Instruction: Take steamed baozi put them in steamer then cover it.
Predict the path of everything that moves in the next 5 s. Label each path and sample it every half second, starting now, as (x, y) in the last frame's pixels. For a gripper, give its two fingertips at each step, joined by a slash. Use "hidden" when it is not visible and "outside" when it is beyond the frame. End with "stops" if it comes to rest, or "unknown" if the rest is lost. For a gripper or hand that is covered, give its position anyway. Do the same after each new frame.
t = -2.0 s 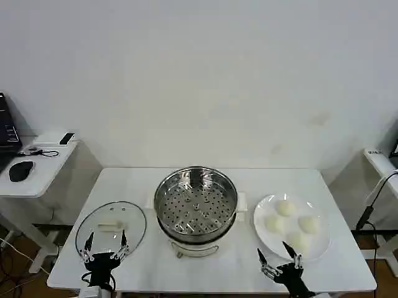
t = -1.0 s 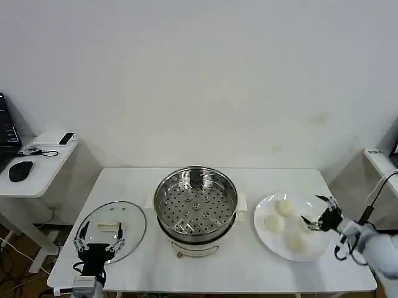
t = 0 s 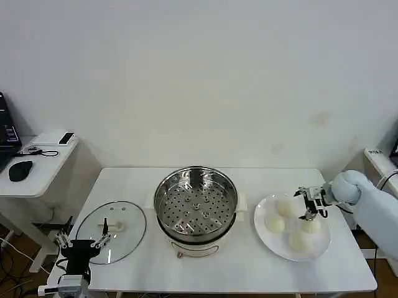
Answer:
white baozi: (285, 207) (285, 207) (285, 207) (287, 201) (281, 172) (243, 150) (208, 174) (192, 187) stops
robot's left gripper: (76, 214)/(106, 216) (76, 215)/(105, 217) (76, 214)/(106, 216) (79, 213)/(108, 215) (80, 210)/(109, 212) (75, 208)/(105, 211) (67, 208)/(98, 210) (63, 207)/(95, 208) (62, 206)/(94, 207) (65, 204)/(97, 205) (75, 200)/(106, 203)
robot's right gripper: (294, 218)/(290, 200) (288, 219)/(284, 202) (287, 217)/(283, 204) (291, 206)/(287, 192) (273, 170)/(270, 156) (233, 163)/(226, 149) (206, 187)/(194, 177) (199, 195)/(185, 188) (201, 193)/(183, 186) (210, 181)/(192, 169) (262, 191)/(249, 173)

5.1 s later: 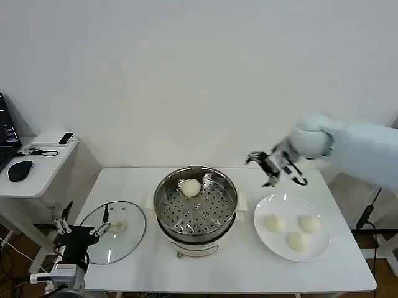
white baozi: (275, 223) (275, 223) (275, 223) (274, 223) (274, 223) (275, 202) (257, 181) (213, 175) (183, 190) (173, 203) (173, 206)
robot's right gripper: (270, 198)/(259, 179) (286, 226)/(277, 206) (284, 234)/(277, 215) (276, 235)/(270, 218) (276, 233)/(272, 219) (278, 209)/(274, 195) (254, 176)/(250, 160) (204, 185)/(200, 169) (176, 206)/(174, 190) (171, 215)/(170, 199) (173, 216)/(171, 195)

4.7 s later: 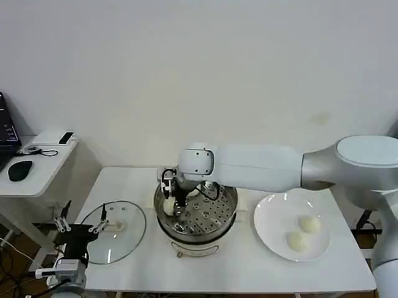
white baozi: (298, 241) (298, 241) (298, 241) (298, 241) (298, 241) (298, 241) (298, 241) (299, 241) (301, 236) (297, 210) (270, 176)
robot's left gripper: (75, 199)/(104, 201) (77, 198)/(107, 201) (84, 197)/(113, 200) (90, 201)/(118, 204) (97, 205)/(125, 209) (96, 207)/(123, 211) (96, 208)/(123, 212) (96, 208)/(123, 212) (95, 208)/(122, 211) (95, 206)/(123, 210) (91, 205)/(119, 209)
robot's right gripper: (171, 219)/(169, 199) (179, 210)/(177, 189) (222, 195)/(218, 173) (276, 208)/(270, 186) (301, 235)/(295, 213) (305, 251)/(298, 229) (302, 254)/(297, 233) (300, 252)/(296, 234) (300, 248)/(296, 232) (297, 217)/(294, 201) (269, 178)/(266, 162)

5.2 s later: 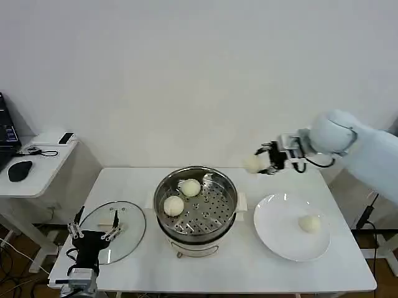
white baozi: (254, 163) (214, 186) (198, 211) (199, 223) stops
robot's left gripper: (88, 205)/(117, 208) (81, 204)/(110, 207) (76, 205)/(106, 207) (77, 205)/(106, 207) (78, 204)/(108, 206) (83, 201)/(112, 204) (94, 201)/(122, 205) (96, 205)/(123, 209) (93, 208)/(121, 212) stops
robot's right gripper: (248, 174)/(244, 158) (210, 201)/(201, 186) (204, 223)/(190, 212) (210, 232)/(191, 220) (211, 222)/(192, 208) (229, 199)/(215, 181) (287, 209)/(280, 188) (313, 230)/(307, 209) (315, 234)/(310, 215) (309, 233)/(305, 215) (311, 233)/(307, 217)

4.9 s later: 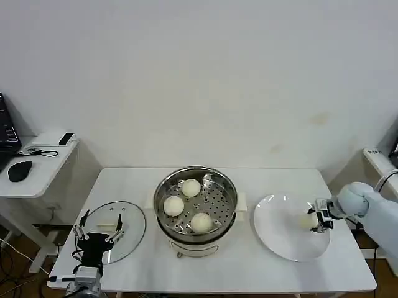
white baozi: (308, 221) (311, 211) (278, 184) (237, 173) (213, 186) (213, 197) stops
robot's left gripper: (93, 208)/(121, 212) (95, 207)/(122, 211) (95, 204)/(123, 208) (92, 204)/(120, 207) (91, 205)/(119, 208) (91, 205)/(118, 208) (91, 206)/(119, 209) (92, 207)/(119, 210) (91, 206)/(118, 211) (91, 211)/(110, 222) (104, 220)/(110, 233)
robot's right gripper: (310, 232)/(307, 217) (310, 220)/(307, 204) (277, 192)/(275, 176) (233, 185)/(232, 167) (212, 199)/(212, 182) (212, 208)/(212, 191) (211, 206)/(212, 186) (202, 183)/(208, 162) (214, 152)/(231, 135) (284, 166)/(308, 160) (306, 194)/(332, 191)

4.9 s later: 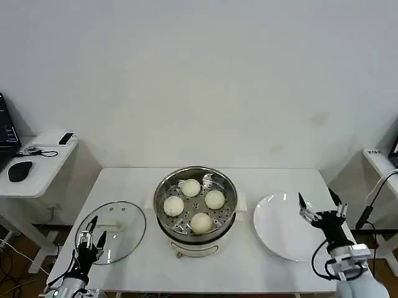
glass lid with cream handle: (111, 232) (111, 232) (111, 232) (107, 229) (104, 227) (100, 217) (95, 206) (119, 192) (147, 192) (170, 195) (187, 198)
robot's left gripper: (101, 218)/(110, 231) (111, 217)/(114, 230) (114, 209)/(116, 222) (113, 216)/(113, 216) (111, 212)/(111, 212) (102, 208)/(102, 208) (97, 188)/(97, 188) (119, 173)/(119, 173) (147, 172)/(147, 172) (173, 176)/(173, 176) (193, 179)/(193, 179)
robot's right gripper: (303, 190)/(329, 187) (310, 206)/(336, 203) (312, 213)/(338, 211) (311, 215)/(337, 213) (309, 214)/(335, 212) (306, 214)/(332, 212) (303, 216)/(328, 213) (297, 219)/(323, 215) (294, 222)/(320, 217) (289, 223)/(314, 218) (283, 225)/(308, 220)

